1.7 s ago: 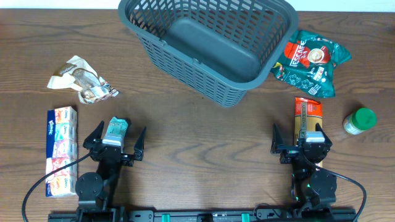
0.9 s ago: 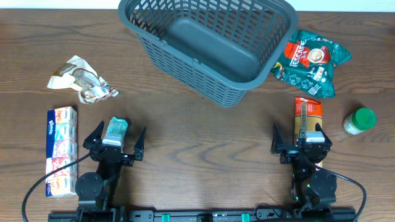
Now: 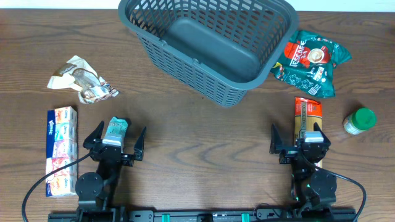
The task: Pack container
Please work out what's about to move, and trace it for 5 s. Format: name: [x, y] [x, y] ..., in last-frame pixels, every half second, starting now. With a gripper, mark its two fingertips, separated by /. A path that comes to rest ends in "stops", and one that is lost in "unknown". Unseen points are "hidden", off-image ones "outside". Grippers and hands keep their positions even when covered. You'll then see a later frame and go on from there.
grey plastic basket: [209, 46] [209, 46] [209, 46] [209, 46] [209, 46] [209, 46] [209, 46] [209, 46] [206, 45] [200, 40] [196, 40]
robot's left gripper: [105, 122]/[139, 128] [97, 116]/[132, 118] [76, 55]/[118, 53] [77, 67]/[119, 65] [96, 37]/[106, 36] [135, 19]/[136, 19] [146, 14]/[147, 15] [154, 23]/[155, 24] [155, 34]/[156, 34] [155, 41]/[155, 42] [160, 41]/[161, 41]
robot's right gripper: [277, 124]/[311, 123] [279, 119]/[314, 118] [284, 88]/[323, 86] [302, 66]/[302, 66] [267, 74]/[267, 74] [219, 91]/[219, 91] [215, 98]/[215, 98] [217, 97]/[217, 97] [221, 92]/[221, 92] [235, 81]/[235, 81] [246, 76]/[246, 76]

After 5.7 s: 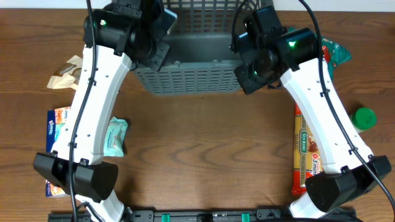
robot's left gripper: [156, 55]/[156, 55] [156, 42]/[161, 45] [139, 28]/[155, 33] [52, 56]/[84, 49] [56, 57]/[87, 49] [56, 58]/[87, 50] [50, 57]/[86, 48] [30, 66]/[69, 55] [5, 66]/[43, 52] [10, 70]/[48, 57] [27, 65]/[65, 55]
robot's right gripper: [247, 80]/[247, 80] [245, 79]/[246, 79] [252, 57]/[271, 50] [272, 33]/[282, 32] [263, 43]/[266, 43] [266, 58]/[266, 58] [248, 33]/[284, 25] [364, 20]/outside [344, 40]/[370, 54] [317, 64]/[336, 76] [312, 67]/[322, 73]

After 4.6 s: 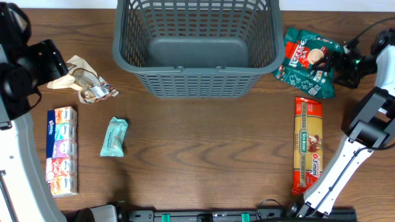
green Nescafe bag: [309, 63] [308, 58] [319, 44] [333, 28] [258, 27] [198, 34] [206, 50] stops
robot's left gripper: [14, 69]/[52, 57] [27, 65]/[66, 55] [27, 65]/[66, 56] [29, 71]/[67, 61] stops
robot's right gripper: [314, 67]/[332, 79] [314, 66]/[318, 69] [307, 68]/[308, 68] [352, 28]/[353, 28] outside [217, 27]/[218, 26] [204, 46]/[222, 23] [296, 18]/[338, 15] [335, 81]/[377, 96] [307, 121]/[340, 133] [294, 124]/[323, 132]

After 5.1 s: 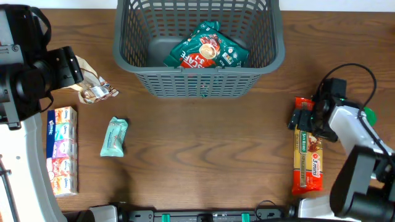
red and yellow spaghetti pack: [308, 146] [304, 138] [304, 115] [322, 30] [237, 28] [204, 51] [201, 61] stops
robot's right gripper: [292, 125]/[321, 133] [304, 124]/[305, 124] [311, 90]/[313, 91] outside [205, 4]/[206, 2] [188, 48]/[189, 45] [191, 15]/outside [367, 32]/outside [370, 90]/outside [368, 104]/[392, 131] [357, 105]/[379, 129]

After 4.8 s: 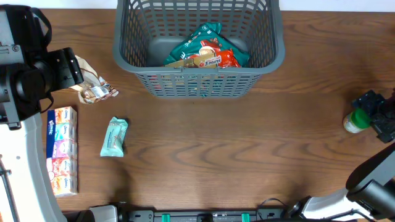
green-lidded jar: [359, 121] [359, 121] [359, 121] [359, 120] hidden hidden hidden hidden [200, 55] [185, 52] [167, 48]
robot's left gripper: [30, 74]/[69, 66] [30, 75]/[68, 65] [30, 75]/[68, 65] [30, 75]/[68, 65] [30, 75]/[68, 65] [30, 75]/[68, 65] [30, 75]/[68, 65] [30, 75]/[69, 66] [30, 77]/[69, 67] [27, 79]/[73, 68] [36, 94]/[82, 86]
robot's right gripper: [357, 107]/[379, 132] [354, 106]/[375, 130] [347, 110]/[367, 133] [351, 114]/[364, 127] [346, 111]/[358, 124] [349, 8]/[371, 15] [223, 12]/outside [202, 62]/[208, 46] [200, 68]/[207, 51] outside [356, 27]/[393, 48]

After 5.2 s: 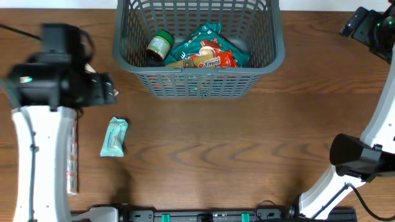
small light teal packet: [114, 137] [114, 137] [114, 137] [114, 137] [112, 128] [101, 84] [90, 39] [180, 7] [177, 48] [166, 52] [166, 52]
robot's left gripper: [68, 97]/[107, 94] [86, 135]/[121, 133] [96, 130]/[127, 132] [98, 130]/[127, 131] [106, 138]/[125, 139] [113, 141]/[115, 141] [83, 37]/[84, 37] [170, 8]/[171, 8] [174, 29]/[182, 40] [159, 3]/[172, 21] outside
robot's right gripper: [348, 30]/[383, 50] [326, 49]/[357, 63] [312, 62]/[342, 74] [311, 62]/[341, 74] [311, 62]/[341, 74] [311, 62]/[341, 74] [311, 63]/[341, 74] [310, 65]/[341, 76] stops

